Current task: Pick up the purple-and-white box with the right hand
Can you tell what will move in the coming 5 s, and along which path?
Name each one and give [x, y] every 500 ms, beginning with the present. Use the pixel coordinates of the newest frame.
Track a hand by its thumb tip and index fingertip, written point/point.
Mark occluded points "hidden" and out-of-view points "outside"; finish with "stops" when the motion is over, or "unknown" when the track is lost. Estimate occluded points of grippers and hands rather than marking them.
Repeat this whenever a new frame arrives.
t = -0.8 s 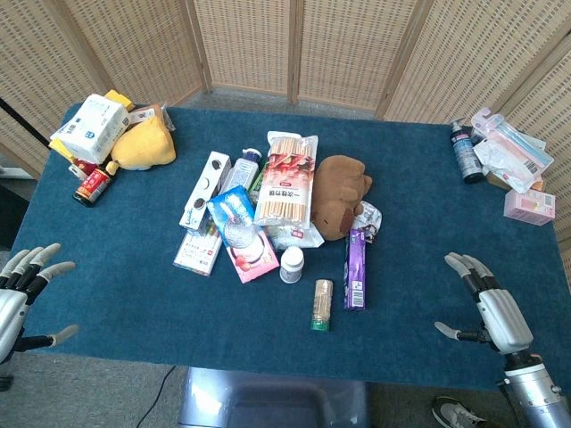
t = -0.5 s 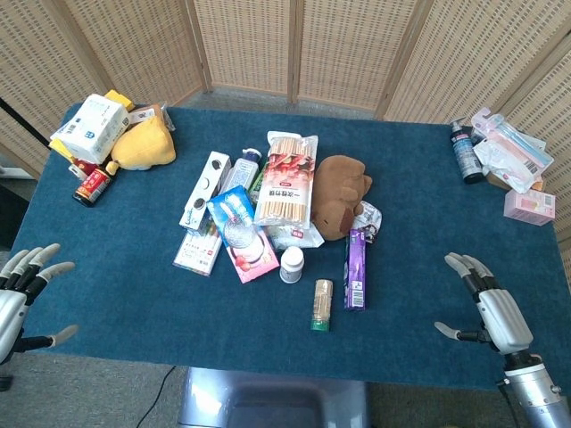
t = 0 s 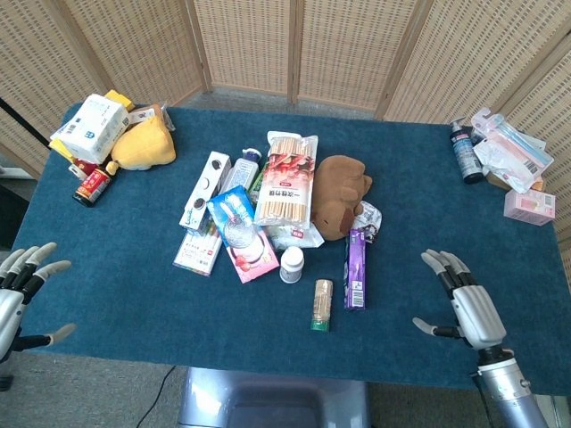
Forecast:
purple-and-white box: [355, 269] [355, 269] [355, 269] [355, 269] [355, 269] [356, 269] [364, 265] [371, 262] [376, 259] stops
right robot hand: [413, 319]/[421, 254] [372, 306]/[377, 244] [347, 302]/[352, 242] [344, 299]/[353, 240] [341, 300]/[353, 241] [339, 301]/[352, 245] [355, 293]/[369, 238] [366, 283]/[381, 228] [374, 279]/[388, 224] [382, 275]/[394, 221] [377, 272]/[386, 234]

